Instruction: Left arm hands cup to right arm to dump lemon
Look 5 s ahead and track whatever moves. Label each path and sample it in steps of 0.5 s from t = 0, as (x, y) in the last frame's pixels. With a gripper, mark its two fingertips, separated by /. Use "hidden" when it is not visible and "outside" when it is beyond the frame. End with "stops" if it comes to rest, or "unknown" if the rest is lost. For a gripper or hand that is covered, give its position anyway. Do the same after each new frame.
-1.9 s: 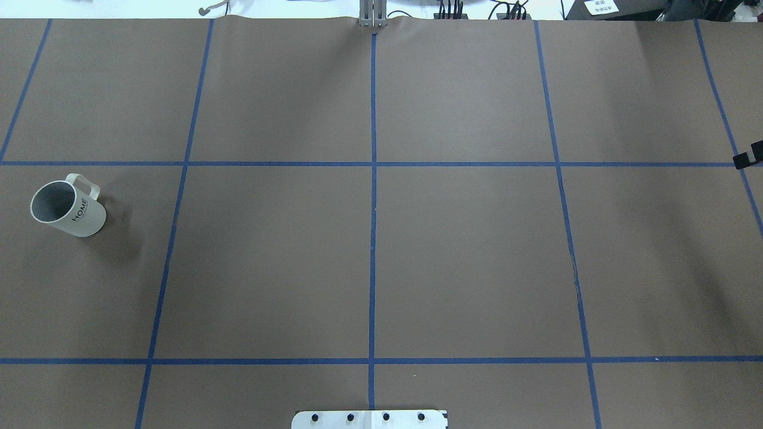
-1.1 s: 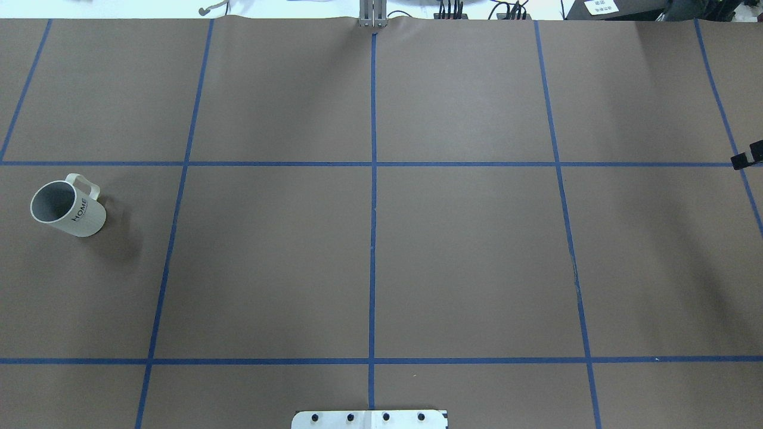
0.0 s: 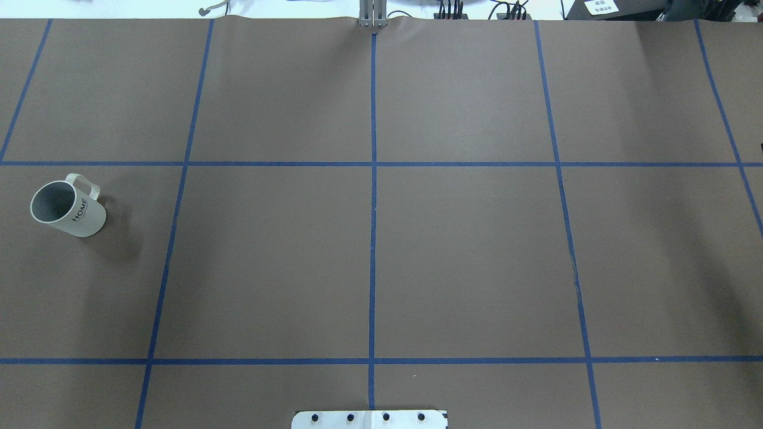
white mug: (69, 206) (69, 206) (69, 206) (69, 206) (69, 206) (69, 206) (99, 192) (171, 127) (277, 113) (343, 96) (360, 98)
robot's left gripper: outside outside/(12, 193) outside/(24, 208) outside/(45, 214) (10, 212)/(56, 211) (30, 217)/(56, 217) (68, 204)/(70, 204) (142, 141)/(144, 140) (257, 126)/(259, 125) (320, 105)/(322, 104) (336, 105)/(338, 104)
robot's right gripper: outside outside outside outside (761, 157)/outside (756, 159)/outside (754, 159)/outside (699, 157)/(741, 152) (589, 161)/(628, 157) (495, 171)/(534, 167) (419, 203)/(463, 195)

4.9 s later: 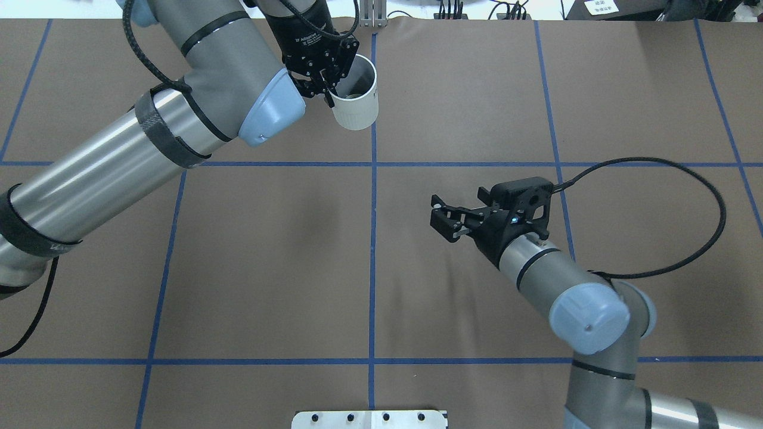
white mug: (354, 93) (377, 112) (393, 132) (401, 145) (408, 156) (412, 163) (417, 169) (418, 172) (416, 171) (451, 156) (529, 132)
yellow lemon: hidden (379, 122) (393, 139) (401, 152) (407, 163) (411, 171) (414, 179) (416, 182) (415, 182) hidden hidden
robot's left gripper: (332, 103)/(334, 102) (355, 122)/(357, 120) (376, 143)/(378, 142) (382, 157)/(383, 156) (388, 167)/(390, 166) (392, 175)/(394, 174) (396, 184)/(398, 182) (399, 187)/(400, 186) (397, 186)/(403, 181) (371, 154)/(415, 121) (356, 136)/(402, 101)
robot's right gripper: (438, 198)/(480, 190) (392, 200)/(439, 189) (384, 186)/(433, 175) (387, 181)/(436, 171) (386, 181)/(436, 171) (387, 181)/(436, 171) (387, 181)/(436, 171) (388, 181)/(434, 171) (389, 181)/(433, 171) (398, 173)/(442, 164) (491, 142)/(533, 137)

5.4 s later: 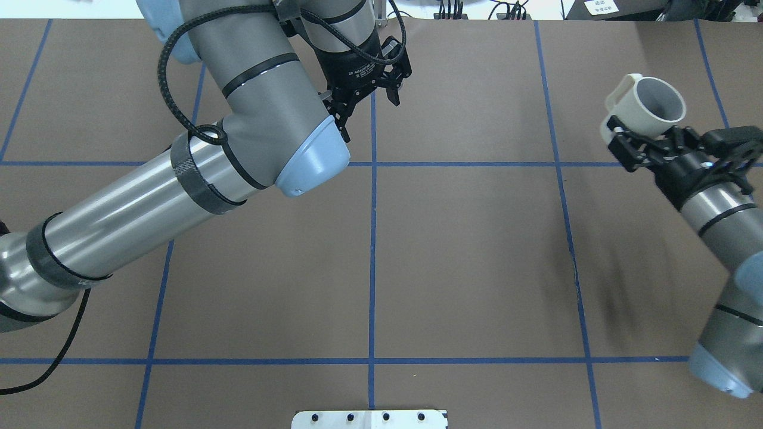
white mug: (645, 107) hidden hidden hidden hidden hidden hidden hidden hidden hidden (647, 26)
robot's left gripper: (348, 137)/(392, 104) (346, 136)/(391, 104) (345, 134)/(389, 102) (345, 134)/(389, 102) (349, 132)/(394, 100) (352, 120)/(397, 88) (352, 114)/(398, 82) (352, 114)/(398, 81) (353, 113)/(399, 80) (341, 103)/(389, 75) (317, 85)/(365, 63)
robot's right gripper: (620, 118)/(659, 115) outside outside outside outside outside outside outside outside outside (684, 6)/(684, 41)

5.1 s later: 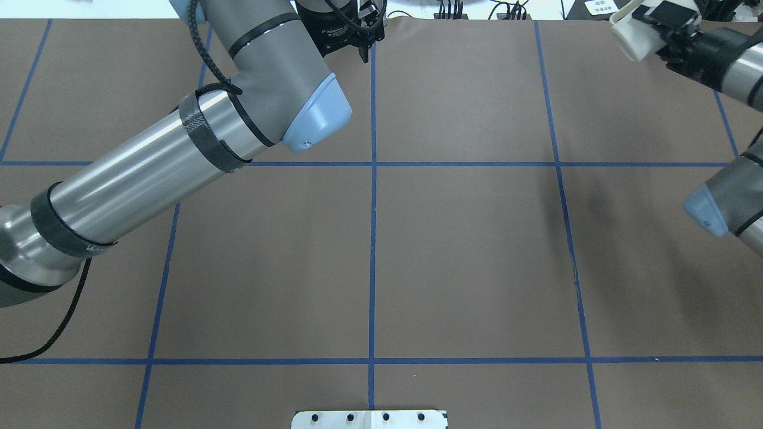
white mug: (647, 26) (494, 68) (419, 106) (390, 129) (387, 135) (386, 138) (386, 139) (388, 140) (390, 140) (379, 138) (347, 130)
robot's left gripper: (313, 81)/(361, 60) (311, 84)/(362, 66) (325, 111)/(379, 96) (345, 139)/(397, 123) (345, 138)/(388, 125) (345, 139)/(382, 127) (350, 144)/(380, 135) (354, 145)/(378, 138) (365, 143)/(367, 142) (368, 136)/(370, 136) (351, 111)/(353, 110)
robot's right gripper: (632, 12)/(644, 40) (457, 75)/(492, 84) (392, 117)/(433, 120) (366, 136)/(409, 137) (364, 143)/(407, 143) (364, 145)/(408, 145) (363, 144)/(406, 144) (363, 145)/(407, 145) (365, 145)/(409, 145) (364, 159)/(413, 159) (380, 171)/(427, 170)

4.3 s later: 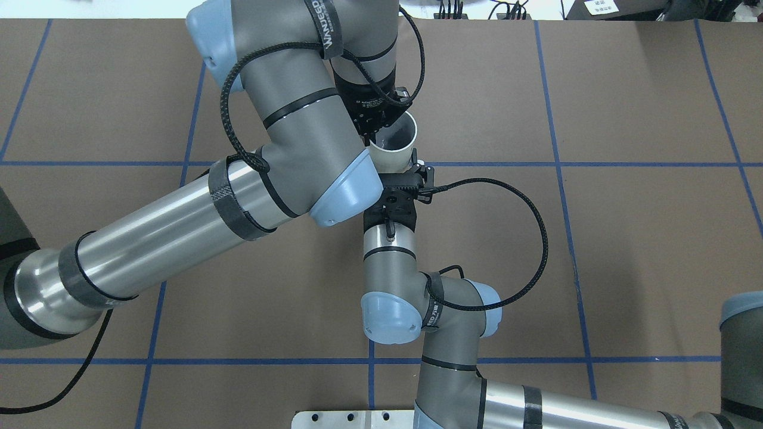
white mug: (391, 141) (359, 133) (322, 128) (198, 173) (96, 206) (66, 224) (57, 226) (53, 225) stops
robot's left gripper: (368, 140)/(369, 140) (365, 121)/(367, 120) (294, 127)/(296, 126) (170, 171)/(171, 171) (62, 203)/(64, 203) (34, 220)/(35, 220) (26, 222)/(28, 223) (16, 215)/(25, 216) outside outside outside
robot's right gripper: (363, 152)/(411, 152) (372, 170)/(420, 169) (401, 161)/(446, 159) (475, 125)/(520, 120) (600, 106)/(644, 98) (716, 140)/(758, 129) (746, 173)/outside (746, 176)/outside (761, 172)/outside outside outside

